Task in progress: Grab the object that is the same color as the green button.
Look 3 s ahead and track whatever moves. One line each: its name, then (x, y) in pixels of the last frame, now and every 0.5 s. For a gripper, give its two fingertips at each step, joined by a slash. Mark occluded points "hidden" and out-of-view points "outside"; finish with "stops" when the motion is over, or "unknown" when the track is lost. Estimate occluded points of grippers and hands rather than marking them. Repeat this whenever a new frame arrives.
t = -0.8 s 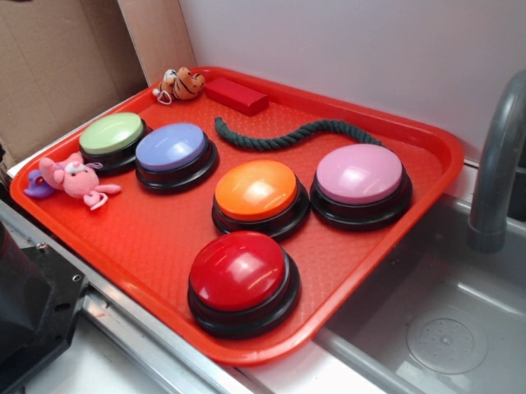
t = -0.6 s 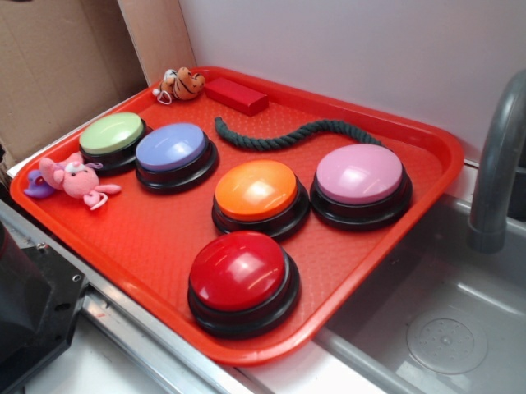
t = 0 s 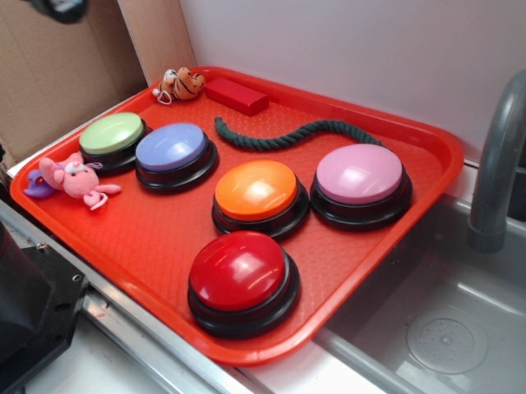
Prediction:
robot's right gripper: (45, 5)/(80, 21) (155, 26)/(185, 47) (220, 71)/(249, 93) (253, 108)/(278, 133) (264, 133)/(288, 158) (267, 139)/(285, 158) (273, 143)/(282, 152)

